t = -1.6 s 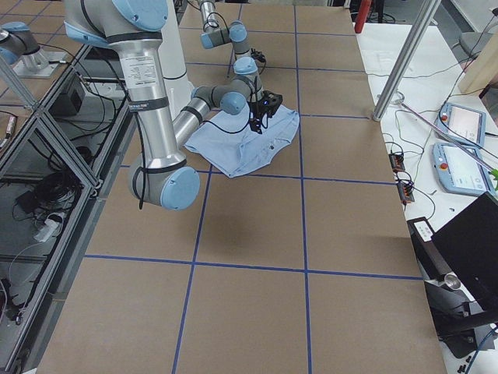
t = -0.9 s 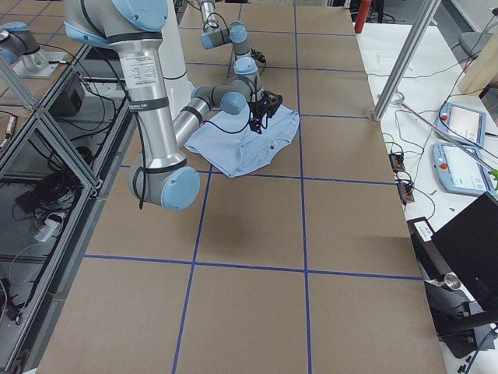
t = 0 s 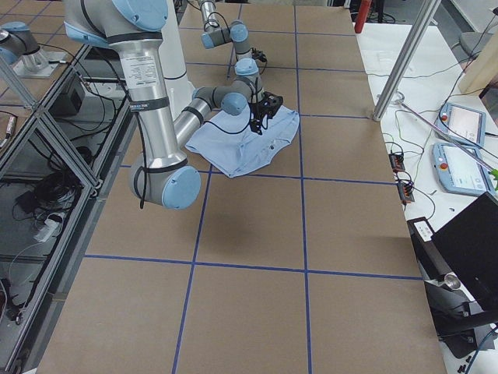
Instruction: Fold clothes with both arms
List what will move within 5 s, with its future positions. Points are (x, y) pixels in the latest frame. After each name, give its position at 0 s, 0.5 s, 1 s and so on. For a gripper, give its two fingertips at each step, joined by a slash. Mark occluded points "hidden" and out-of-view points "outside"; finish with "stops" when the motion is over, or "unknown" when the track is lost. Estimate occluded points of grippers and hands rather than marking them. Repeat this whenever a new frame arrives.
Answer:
light blue shirt: (244, 138) (259, 130) (274, 123) (281, 119) (286, 117) (290, 116) stops
robot's left gripper: (253, 91)/(253, 91) (274, 79)/(274, 79) (305, 83)/(305, 83) (331, 85)/(331, 85) (333, 84)/(335, 85) (325, 79)/(328, 80) (322, 80)/(326, 81) stops
robot's right gripper: (270, 120)/(261, 134) (271, 120)/(261, 135) (272, 117)/(263, 132) (271, 113)/(263, 129) (269, 109)/(261, 125) (253, 111)/(247, 126) (251, 119)/(247, 131) (254, 118)/(251, 129) (255, 120)/(252, 130) (254, 123)/(253, 127) (254, 124)/(254, 124)

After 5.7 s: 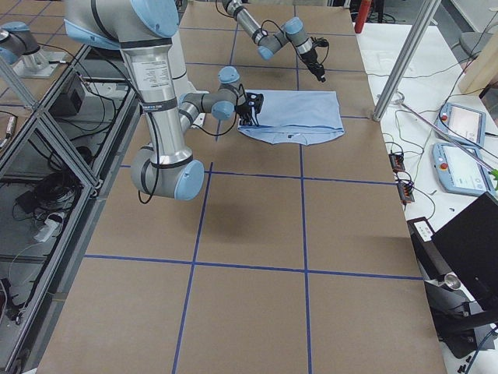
robot's left gripper: (320, 81)/(323, 83) (320, 82)/(323, 83) (318, 81)/(321, 83) (317, 81)/(321, 83) (317, 82)/(320, 83) (316, 82)/(319, 83) (316, 82)/(319, 83) (315, 82)/(319, 83) (287, 87)/(291, 88) (246, 90)/(250, 92) (238, 91)/(242, 94)
robot's right gripper: (251, 125)/(251, 125) (247, 127)/(247, 128) (248, 121)/(245, 132) (250, 121)/(245, 132) (250, 124)/(243, 134) (249, 126)/(242, 136) (247, 130)/(243, 134) (245, 129)/(245, 129) stops

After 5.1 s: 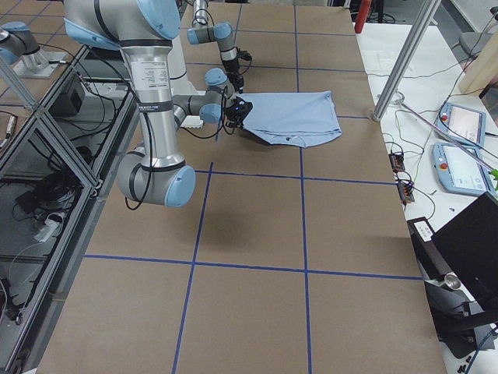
light blue shirt: (289, 117) (289, 117) (289, 117) (288, 117) (286, 116) (282, 116) (274, 115) (277, 116) (284, 118) stops
robot's left gripper: (237, 92)/(241, 94) (234, 93)/(238, 96) (233, 94)/(236, 96) (234, 96)/(235, 97) (234, 93)/(235, 93) (228, 77)/(228, 77) (234, 65)/(235, 65) (264, 63)/(264, 63) (284, 70)/(284, 71) (311, 81)/(311, 82) (314, 73)/(320, 76)
robot's right gripper: (242, 127)/(242, 128) (242, 127)/(242, 128) (242, 127)/(242, 128) (243, 127)/(242, 127) (242, 126)/(242, 126) (232, 119)/(231, 119) (233, 103)/(232, 104) (260, 103)/(259, 104) (286, 111)/(286, 111) (308, 121)/(307, 123) (331, 121)/(326, 135)

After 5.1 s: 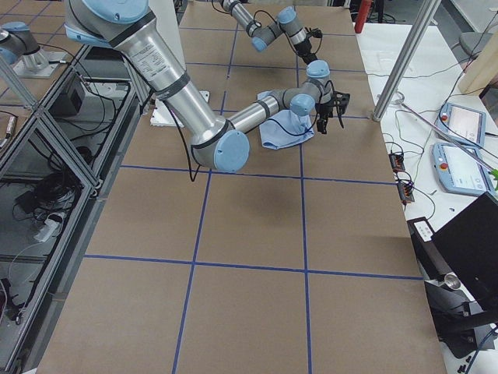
robot's left gripper: (313, 71)/(319, 73) (308, 67)/(314, 69) (308, 67)/(313, 69) (307, 68)/(313, 70) (304, 71)/(310, 72) (291, 84)/(297, 85) (285, 96)/(286, 97) (286, 102)/(286, 102) (300, 101)/(300, 101) (324, 92)/(324, 92) (331, 76)/(331, 76)
robot's right gripper: (330, 118)/(324, 133) (305, 111)/(302, 119) (292, 119)/(292, 119) (303, 123)/(303, 123) (327, 129)/(327, 129) (338, 126)/(338, 126) (334, 131)/(334, 131) (331, 134)/(331, 134) (332, 136)/(332, 136) (333, 138)/(333, 138) (339, 152)/(339, 152)

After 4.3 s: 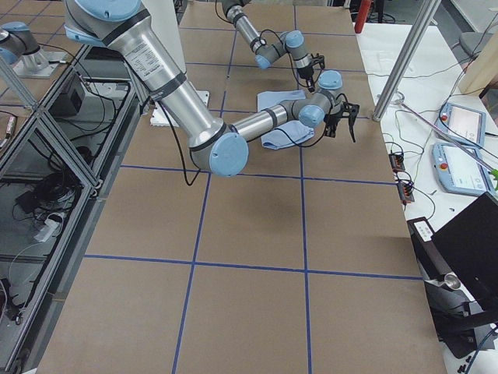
robot's left gripper: (314, 97)/(314, 97) (331, 84)/(331, 84) (328, 61)/(328, 61) (318, 26)/(318, 27) (305, 8)/(303, 10) outside/(292, 2) outside/(287, 3) outside outside outside outside
robot's right gripper: (333, 137)/(333, 137) (335, 142)/(335, 142) (344, 168)/(344, 168) (344, 205)/(344, 205) (318, 232)/(319, 246) (291, 227)/(294, 255) (282, 230)/(285, 257) (279, 235)/(282, 262) (280, 232)/(284, 258) (282, 223)/(287, 249) (278, 224)/(282, 250)

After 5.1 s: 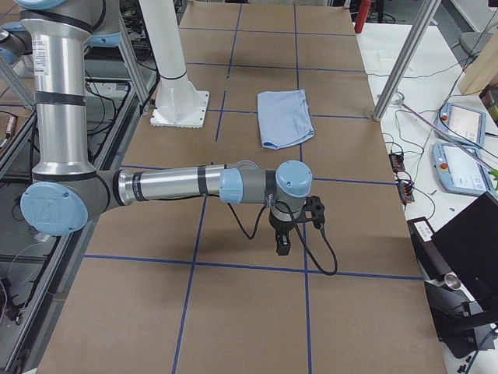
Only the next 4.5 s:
robot's right gripper: (276, 224)/(280, 250) (275, 221)/(279, 247) (273, 222)/(276, 249) (267, 221)/(270, 248) (267, 213)/(271, 239) (268, 210)/(272, 235) (265, 218)/(267, 243) (266, 222)/(268, 249) (269, 229)/(271, 256) (272, 229)/(275, 256)

